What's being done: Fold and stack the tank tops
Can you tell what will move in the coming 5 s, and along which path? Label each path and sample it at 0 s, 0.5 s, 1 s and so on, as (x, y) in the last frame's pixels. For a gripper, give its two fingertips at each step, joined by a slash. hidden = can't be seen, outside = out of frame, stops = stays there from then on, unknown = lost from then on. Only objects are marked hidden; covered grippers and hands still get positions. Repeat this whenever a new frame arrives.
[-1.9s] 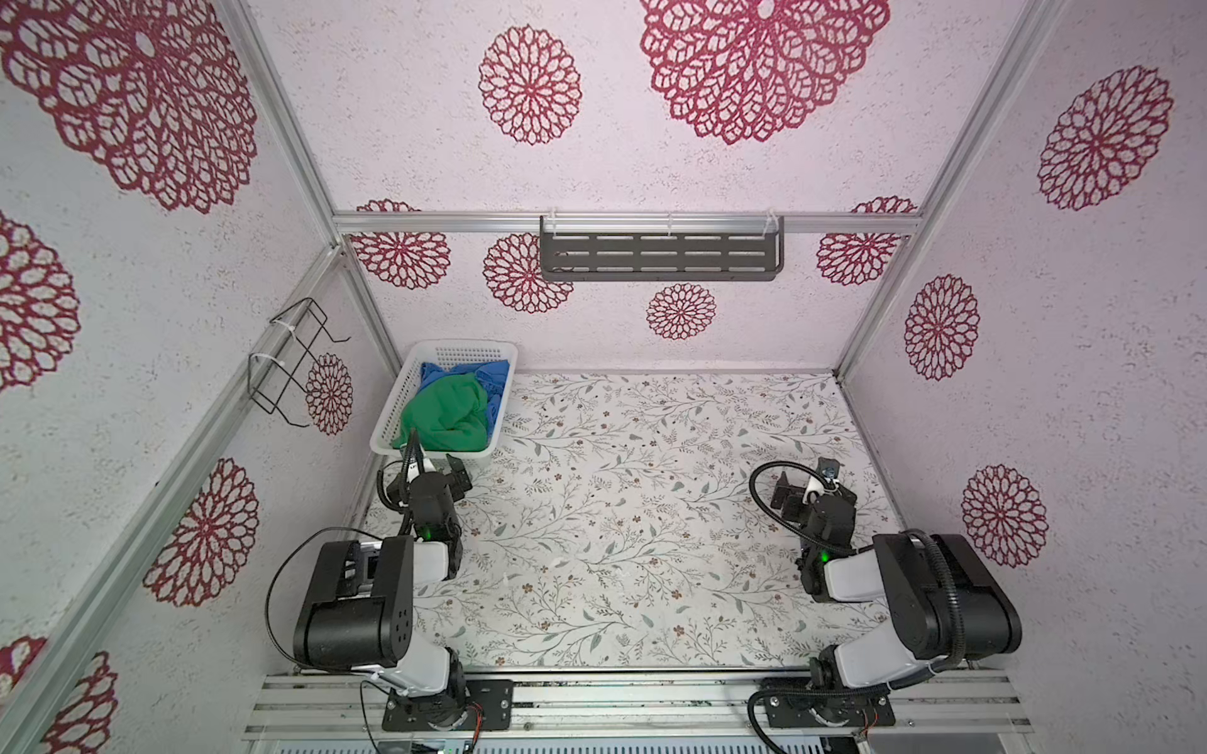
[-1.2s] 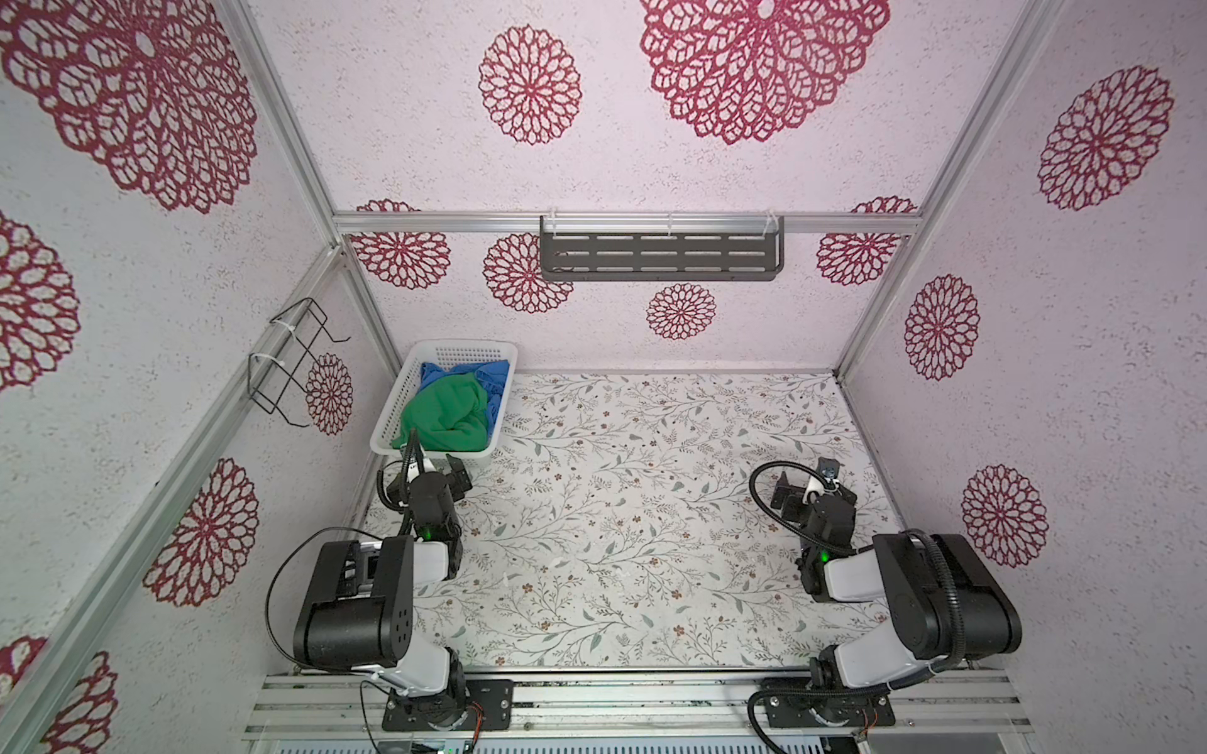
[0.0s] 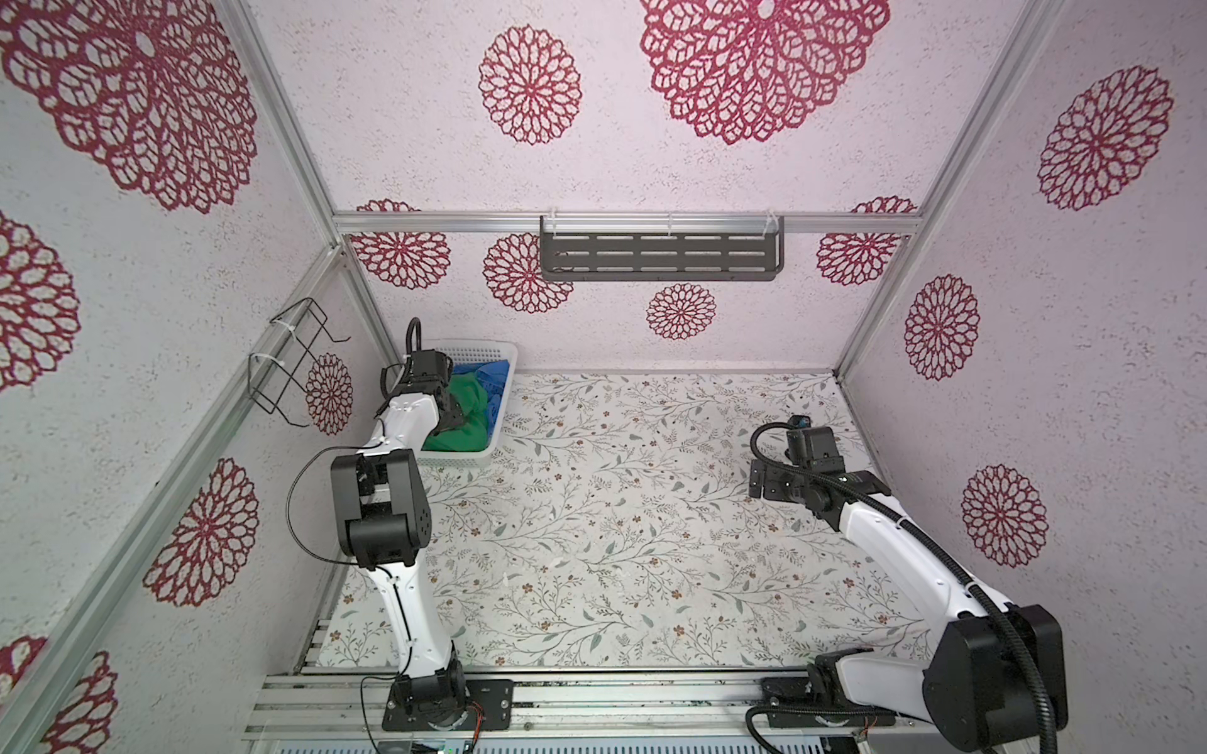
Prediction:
green tank top: (445, 413) (449, 411) (524, 418) (562, 487) (573, 530) (566, 530) (562, 526) (560, 526) (576, 510) (630, 479) (666, 497)
robot's left gripper: (414, 429)/(448, 417) (430, 417)/(432, 417) (516, 362)/(518, 362) (577, 471)/(580, 472) (557, 464)/(581, 463) (576, 526)/(596, 522) (559, 545)/(582, 533) (565, 543)/(566, 542) (569, 442)/(570, 441) (592, 352)/(594, 352) (651, 464)/(661, 466)
robot's right gripper: (753, 476)/(803, 481) (739, 475)/(786, 481) (705, 451)/(746, 459) (682, 463)/(723, 469) (669, 483)/(702, 484) (654, 518)/(676, 518) (631, 510)/(649, 511) (605, 521)/(607, 521) (636, 448)/(638, 448) (700, 380)/(703, 380) (760, 465)/(762, 466)

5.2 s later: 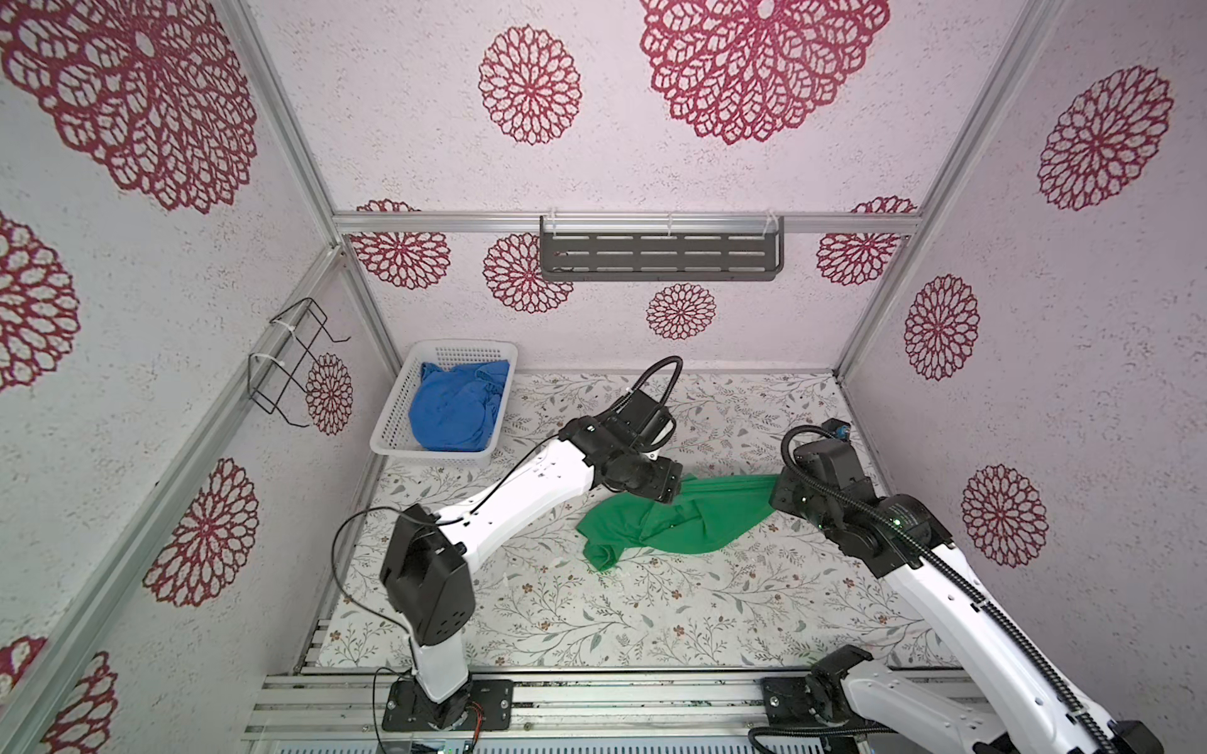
green tank top: (675, 518) (698, 532) (696, 533) (697, 531) (695, 529) (681, 509) (661, 458) (646, 413) (621, 385) (637, 371) (636, 484)
robot's left gripper: (642, 478)/(676, 487) (622, 551)/(636, 547) (680, 602)/(700, 598) (688, 609)/(709, 606) (689, 590)/(691, 590) (672, 494)/(674, 494) (546, 354)/(548, 354) (533, 368)/(535, 367) (552, 297)/(553, 297) (544, 320)/(546, 320) (567, 554)/(568, 554)
robot's right gripper: (789, 481)/(791, 482) (803, 490)/(805, 491) (795, 497)/(797, 498) (799, 504)/(801, 504) (797, 510)/(799, 510) (783, 476)/(785, 477) (790, 385)/(792, 385) (779, 355)/(781, 355) (720, 301)/(722, 300) (736, 330)/(737, 329) (732, 517)/(734, 517)

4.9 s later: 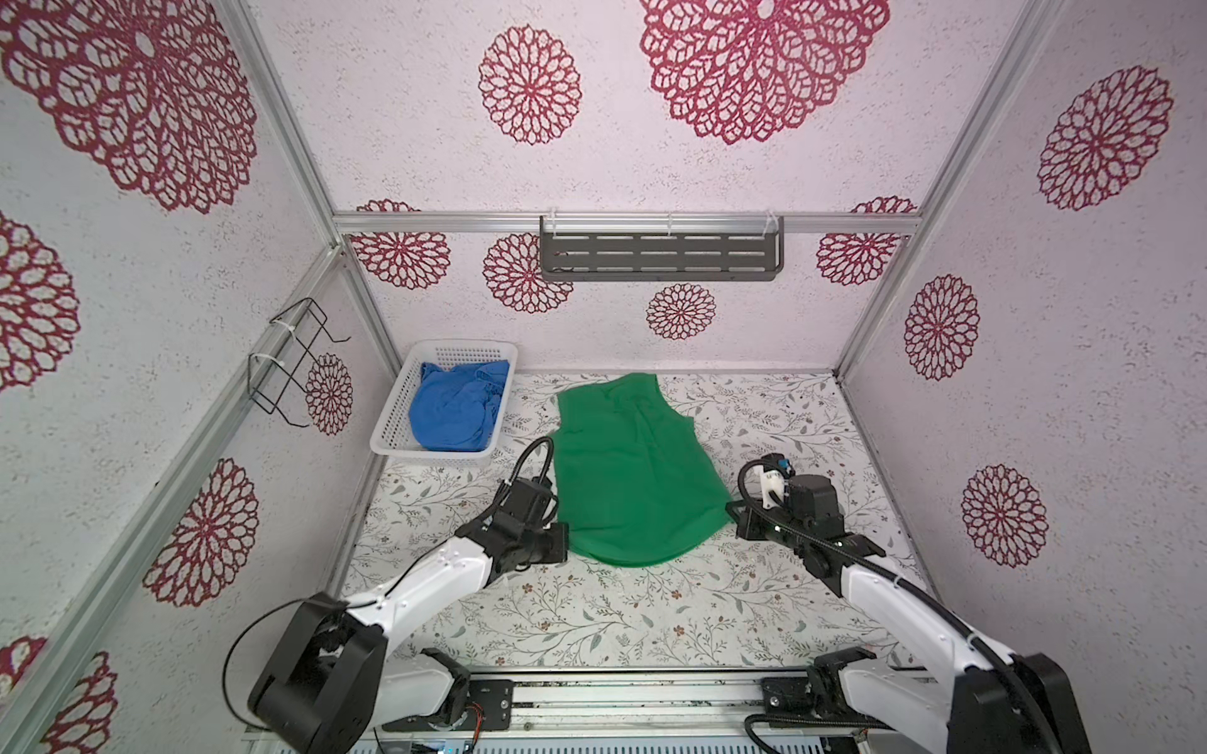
green tank top: (634, 475) (642, 512) (645, 516) (642, 516) (636, 516) (632, 520) (629, 526) (623, 535) stops
robot's left gripper: (563, 541)/(564, 541) (549, 607)/(561, 604) (559, 576)/(579, 571) (571, 603)/(587, 599) (535, 612)/(551, 604) (534, 611)/(550, 604) (528, 614)/(545, 607) (508, 627)/(530, 617) (513, 590)/(539, 581) (517, 630)/(539, 621) (534, 570)/(562, 560)
robot's right gripper: (727, 506)/(729, 506) (748, 589)/(762, 598) (736, 561)/(753, 567) (717, 591)/(728, 594) (679, 592)/(704, 594) (727, 604)/(746, 609) (735, 605)/(759, 613) (738, 579)/(758, 585) (692, 514)/(698, 515) (696, 497)/(701, 497) (701, 472)/(720, 472)

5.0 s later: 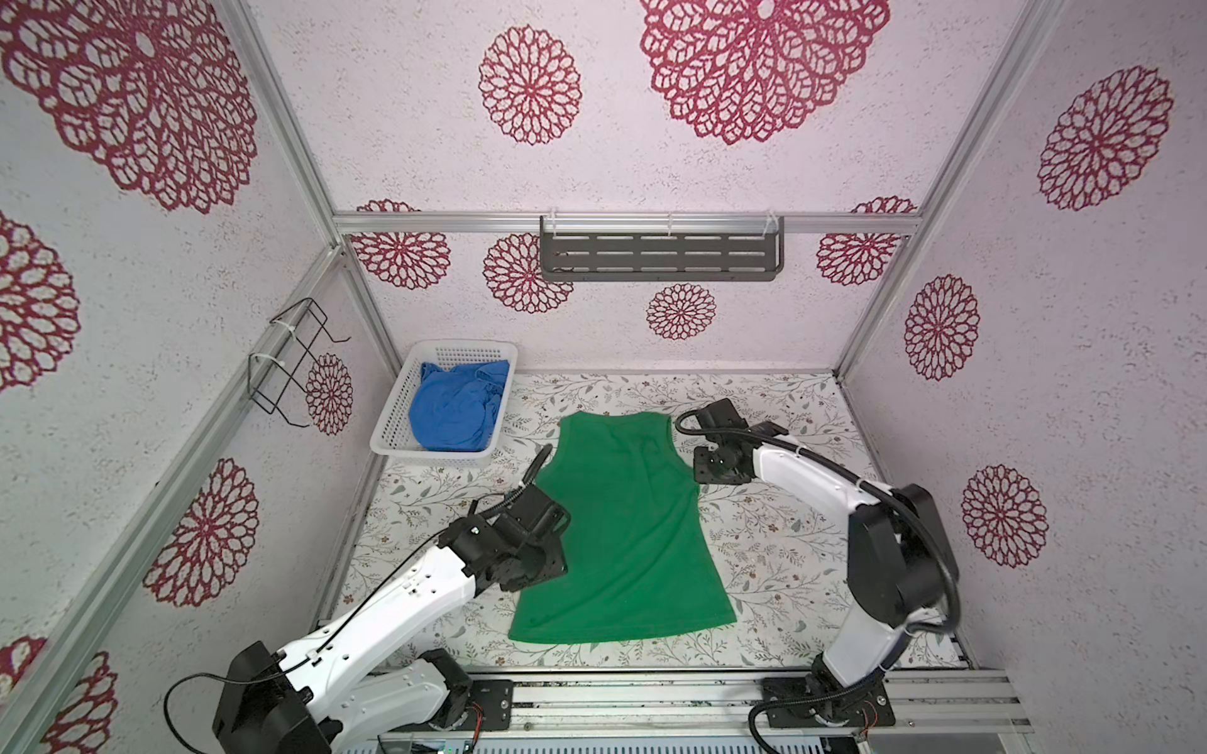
green tank top: (619, 535) (615, 533) (615, 533) (629, 546) (629, 549) (621, 553) (629, 548) (648, 529) (655, 520) (658, 520) (647, 516)
robot's left gripper: (534, 570)/(562, 560) (563, 489)/(581, 485) (572, 502)/(582, 501) (554, 545)/(563, 542) (550, 544)/(569, 537) (572, 467)/(588, 465) (582, 473)/(597, 470) (564, 460)/(578, 454) (551, 484)/(569, 477) (568, 526)/(569, 526) (572, 557)/(573, 556)
robot's right gripper: (701, 472)/(720, 472) (680, 584)/(693, 584) (696, 591)/(706, 594) (733, 547)/(743, 551) (740, 479)/(760, 483) (711, 566)/(725, 568) (736, 559)/(749, 564) (765, 521)/(778, 524) (751, 491)/(768, 494) (733, 501)/(740, 502) (710, 469)/(714, 469)

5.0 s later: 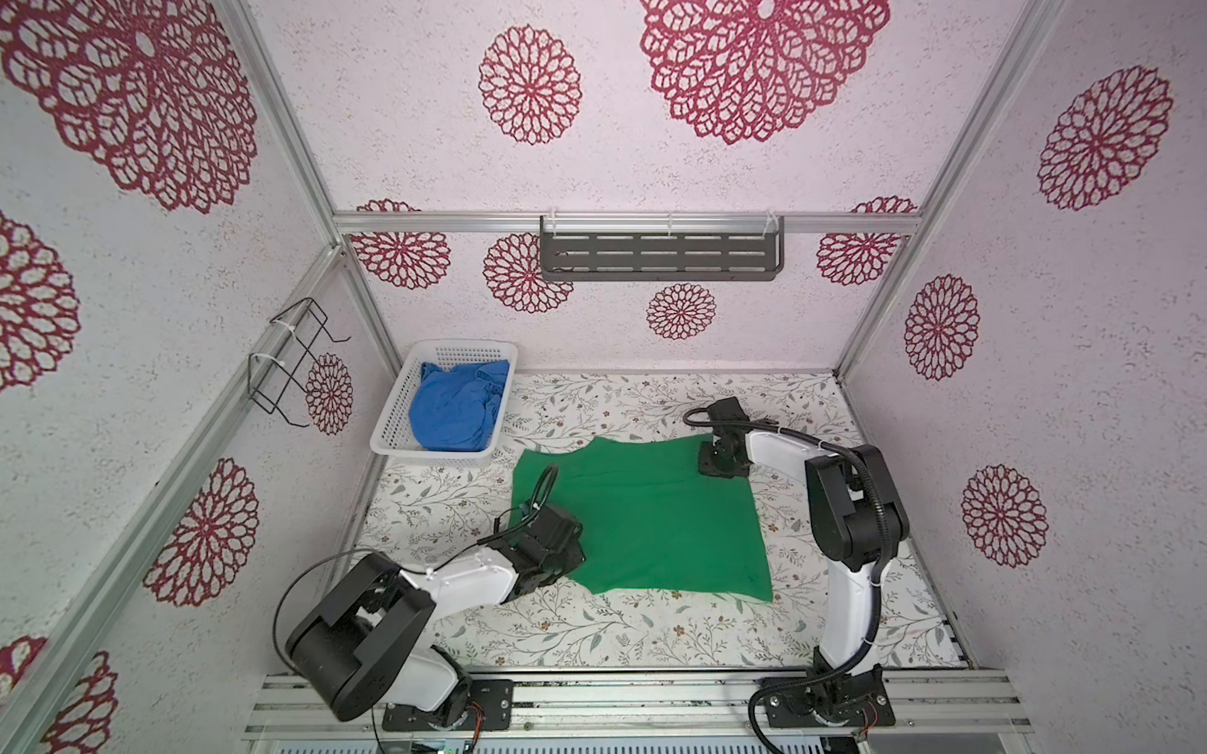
robot's left gripper: (572, 557)/(573, 556) (537, 537)/(546, 532) (569, 534)/(586, 529) (577, 582)/(595, 579) (563, 585)/(598, 578) (600, 608)/(620, 591) (604, 612)/(620, 591) (611, 602)/(620, 589) (602, 608)/(611, 593) (602, 601)/(604, 599) (591, 601)/(592, 600)
robot's right gripper: (710, 469)/(714, 469) (694, 459)/(712, 459) (739, 550)/(751, 553) (756, 587)/(771, 593) (761, 585)/(785, 598) (765, 588)/(786, 600) (765, 586)/(785, 597) (763, 587)/(784, 601) (763, 589)/(784, 603) (764, 590)/(784, 603) (771, 596)/(773, 597)

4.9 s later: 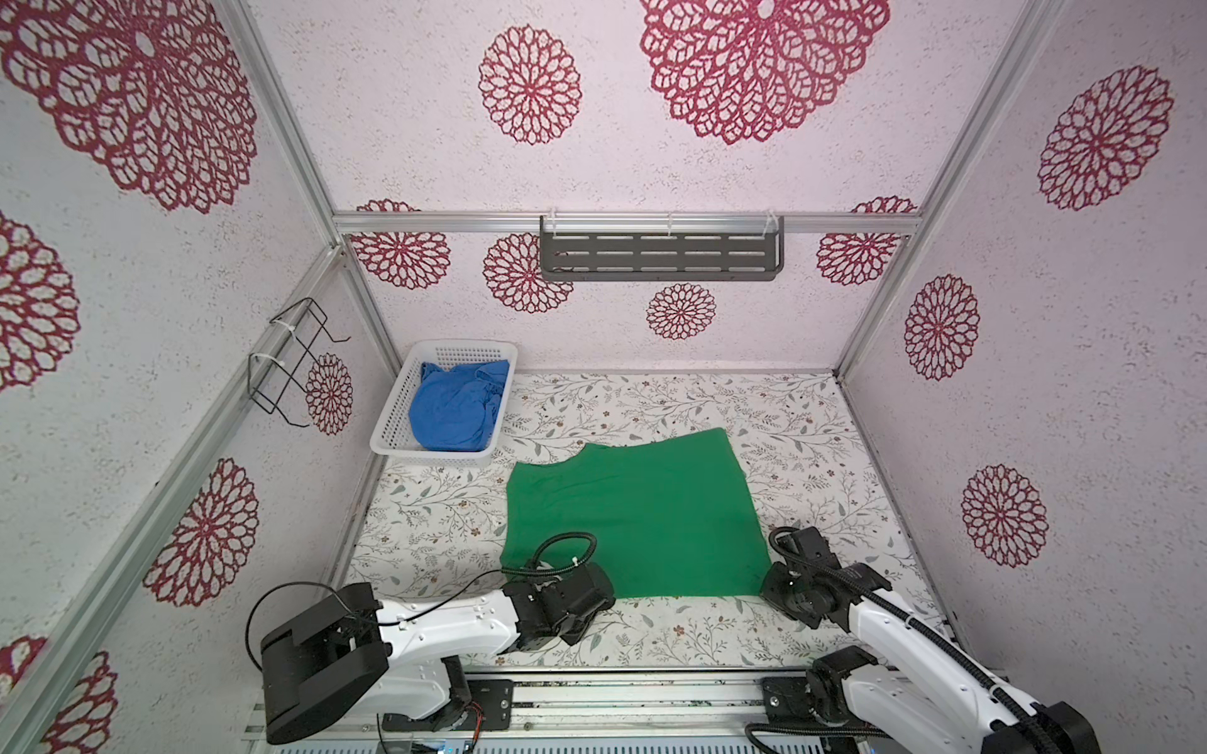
robot's left gripper: (595, 601)/(596, 600) (582, 605)/(583, 604) (572, 581)/(573, 580) (574, 553)/(575, 552) (577, 527)/(578, 526) (566, 505)/(587, 498) (516, 523)/(542, 516) (512, 545)/(533, 538) (528, 546)/(530, 546) (517, 551)/(518, 551) (511, 563)/(512, 563)
robot's right gripper: (770, 596)/(775, 598) (767, 597)/(769, 598) (767, 590)/(768, 591) (767, 557)/(768, 558) (766, 530)/(768, 530) (753, 500)/(760, 502) (757, 493)/(775, 498) (754, 544)/(775, 551) (750, 542)/(769, 549) (767, 546)/(768, 546) (784, 575)/(786, 575)

